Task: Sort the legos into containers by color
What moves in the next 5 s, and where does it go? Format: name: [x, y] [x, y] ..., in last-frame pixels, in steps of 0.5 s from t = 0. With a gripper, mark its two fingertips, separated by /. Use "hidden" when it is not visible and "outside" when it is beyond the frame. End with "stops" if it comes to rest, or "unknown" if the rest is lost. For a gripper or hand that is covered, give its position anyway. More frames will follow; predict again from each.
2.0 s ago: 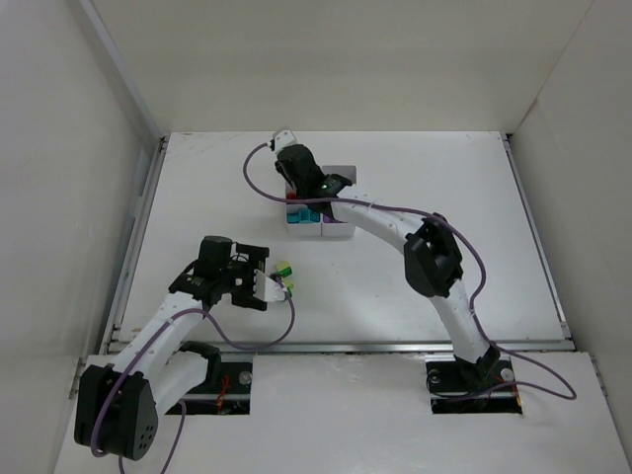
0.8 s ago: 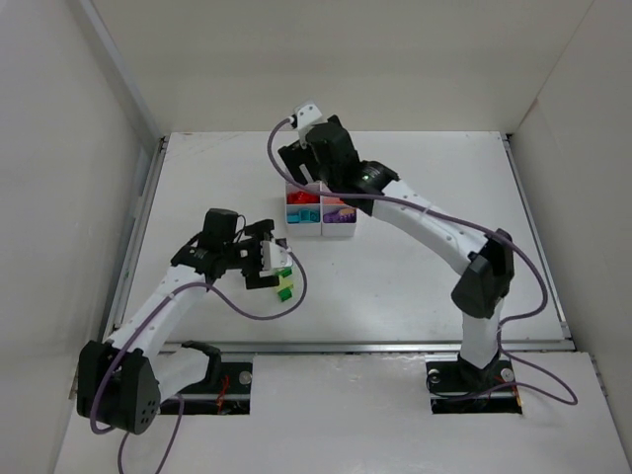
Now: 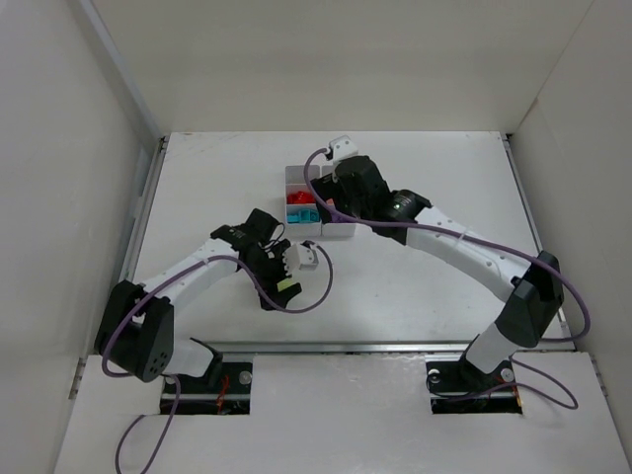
long green lego brick: hidden [286, 274] [286, 274] hidden [290, 225] stops
rounded lime lego brick: [288, 282] [287, 278] [287, 279] [288, 273] [290, 248] [292, 236] stops
square lime lego brick: [281, 283] [281, 280] [281, 281] [282, 275] [283, 249] [284, 236] stops
small green lego brick: hidden hidden [285, 294] [286, 285] [286, 260] [287, 247] stops
robot's left gripper: [279, 277]/[285, 308] [273, 271]/[284, 300] [276, 271]/[283, 298] [279, 270]/[285, 292] [277, 225]/[283, 252] [282, 218]/[286, 244] stops
robot's right gripper: [321, 203]/[353, 188] [323, 202]/[356, 187] [320, 204]/[352, 188] [321, 201]/[352, 185] [319, 203]/[342, 178] [293, 218]/[308, 202] [292, 211]/[302, 200] [295, 201]/[295, 201] [292, 206]/[300, 197] [292, 220]/[301, 206] [286, 217]/[296, 201]

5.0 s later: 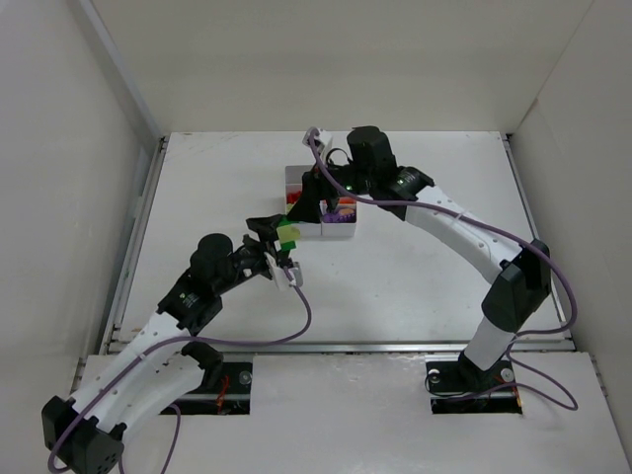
long green lego brick: [288, 221] [288, 220] [288, 220] [289, 225] [290, 227] [295, 233] [292, 240] [277, 240] [271, 232] [269, 228] [271, 225]
rounded lime lego brick: [292, 233] [293, 232] [293, 232] [294, 236] [295, 239] [297, 247] [293, 252] [280, 245] [275, 238] stops
square lime lego brick: [282, 234] [283, 233] [283, 233] [284, 237] [284, 240] [286, 247] [283, 253] [271, 248] hidden hidden hidden
small green lego brick: [288, 245] [288, 244] [289, 244] [289, 248] [289, 251] [290, 259] [288, 266] hidden hidden hidden hidden
robot's left gripper: [283, 218]/[290, 245] [283, 217]/[290, 244] [282, 216]/[290, 243] [285, 222]/[291, 249] [284, 223]/[290, 250] [286, 225]/[292, 252] [284, 239]/[289, 266] [267, 240]/[281, 264] [264, 233]/[281, 255] stops
robot's right gripper: [286, 217]/[296, 201] [286, 220]/[294, 204] [287, 221]/[293, 212] [282, 221]/[291, 209] [283, 223]/[287, 216] [286, 220]/[289, 214] [292, 185]/[300, 181] [299, 189]/[309, 186] [293, 179]/[304, 176] [291, 180]/[302, 177] [281, 180]/[304, 172]

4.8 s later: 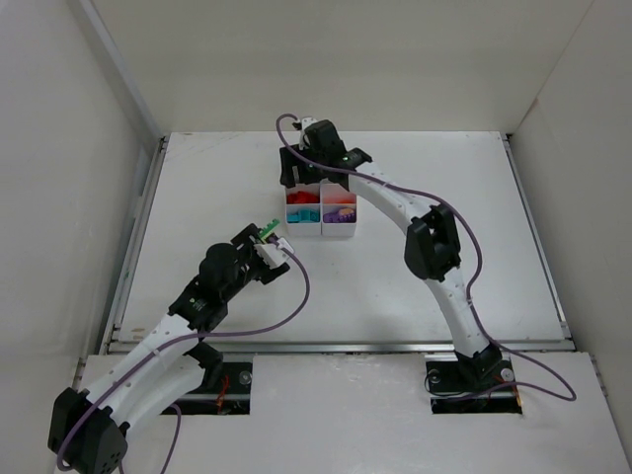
long green lego brick: [269, 228] [275, 218] [279, 216] [281, 215] [299, 194] [314, 174] [316, 171] [310, 181] [304, 186] [317, 173] hidden
rounded lime lego brick: [274, 236] [283, 228] [286, 228] [287, 228] [304, 206] [319, 187] [320, 185] [314, 195] [311, 201] [299, 209] [283, 214]
square lime lego brick: hidden [274, 232] [276, 231] [278, 231] [294, 208] [308, 188] [309, 185] [303, 195] [299, 200] [289, 206] [277, 210]
small green lego brick: hidden [283, 240] [285, 241] [285, 241] [300, 218] [313, 197] [314, 195] [309, 205] [306, 211] [304, 212] hidden
robot's left gripper: [262, 231]/[280, 252] [269, 219]/[285, 242] [276, 215]/[288, 239] [275, 216]/[287, 240] [273, 215]/[292, 250] [286, 192]/[304, 227] [305, 186]/[313, 222] [299, 178]/[309, 211] [304, 193]/[307, 204] [293, 205]/[298, 214] [274, 209]/[281, 217]
robot's right gripper: [282, 181]/[305, 175] [282, 189]/[294, 170] [284, 219]/[290, 202] [284, 219]/[286, 213] [292, 214]/[295, 207] [319, 177]/[324, 167] [320, 178]/[323, 168] [311, 190]/[313, 179] [306, 194]/[308, 183] [315, 175]/[322, 167] [340, 181]/[351, 178]

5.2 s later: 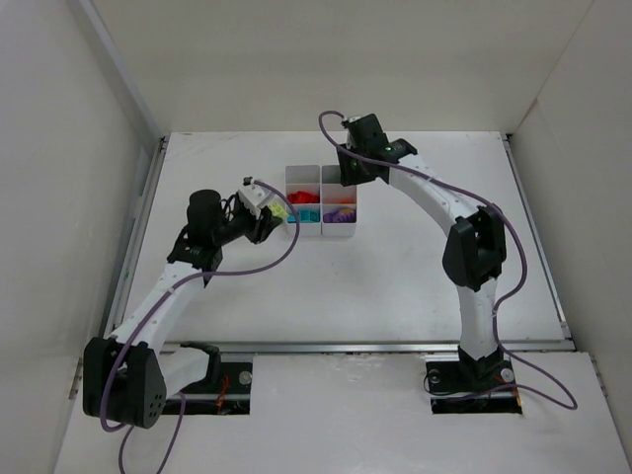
rounded lime lego brick: [280, 212] [281, 214] [291, 209] [300, 203] [307, 196] [306, 185] [306, 184] [308, 183] [306, 179] [299, 179] [291, 179]
square lime lego brick: [274, 208] [275, 210] [282, 204] [289, 198] [294, 192] [292, 183] [291, 182] [293, 181] [292, 177] [285, 178] [278, 179]
robot's left gripper: [273, 210]/[281, 218] [274, 212]/[282, 220] [293, 201]/[297, 212] [301, 203]/[303, 215] [300, 192]/[303, 203] [299, 179]/[303, 191] [299, 180]/[303, 191] [300, 179]/[304, 190] [299, 175]/[303, 186] [283, 165]/[288, 175] [278, 177]/[284, 186]
robot's right gripper: [343, 182]/[354, 179] [328, 190]/[355, 180] [311, 222]/[318, 189] [295, 225]/[298, 194] [305, 214]/[307, 187] [309, 200]/[308, 172] [309, 199]/[307, 175] [305, 199]/[303, 176] [304, 190]/[303, 179] [330, 170]/[338, 167] [342, 171]/[353, 170]

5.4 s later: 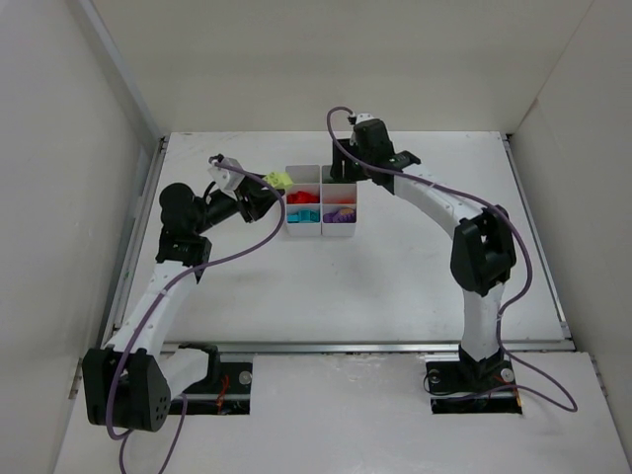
rounded lime lego brick: [284, 180] [288, 188] [291, 194] [293, 197] [295, 194] [298, 199] [298, 201] [298, 201] [295, 207] [297, 184] [298, 178]
square lime lego brick: [273, 180] [276, 187] [278, 193] [280, 195] [283, 193] [286, 197] [286, 198] [286, 198] [281, 189] [262, 170] [255, 174]
robot's left gripper: [276, 179]/[283, 188] [278, 183]/[285, 192] [284, 191]/[289, 202] [286, 194]/[290, 205] [283, 186]/[294, 218] [286, 190]/[290, 201] [287, 190]/[291, 204] [289, 195]/[291, 204] [285, 185]/[289, 196] [261, 165]/[269, 173] [251, 170]/[261, 176]
robot's right gripper: [332, 173]/[353, 171] [318, 179]/[330, 161] [295, 212]/[295, 187] [291, 207]/[291, 194] [295, 204]/[296, 190] [299, 208]/[299, 195] [299, 208]/[299, 194] [298, 210]/[298, 196] [293, 207]/[295, 195] [300, 188]/[309, 183] [302, 183]/[312, 180]

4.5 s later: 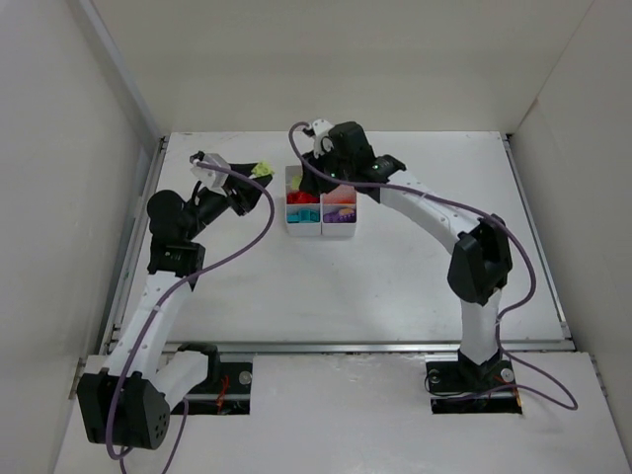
square lime lego brick: [262, 170] [255, 174] [257, 178] [263, 185] [269, 191] [270, 194] [270, 193] [296, 155] [302, 165] [308, 177] [310, 182]
robot's left gripper: [261, 165]/[269, 173] [251, 170]/[261, 176] [255, 173]/[264, 180] [264, 178]/[271, 188] [269, 184]/[275, 195] [271, 188]/[278, 199] [267, 182]/[281, 205] [251, 173]/[279, 203] [244, 179]/[275, 204] [244, 180]/[275, 204] [221, 193]/[257, 206]
robot's right gripper: [300, 188]/[309, 183] [302, 183]/[312, 180] [291, 176]/[316, 166] [283, 176]/[292, 157] [274, 199]/[275, 184] [271, 193]/[271, 188] [270, 189]/[270, 185] [293, 160]/[297, 154] [302, 166]/[305, 159] [298, 181]/[310, 151] [424, 108]/[460, 112]

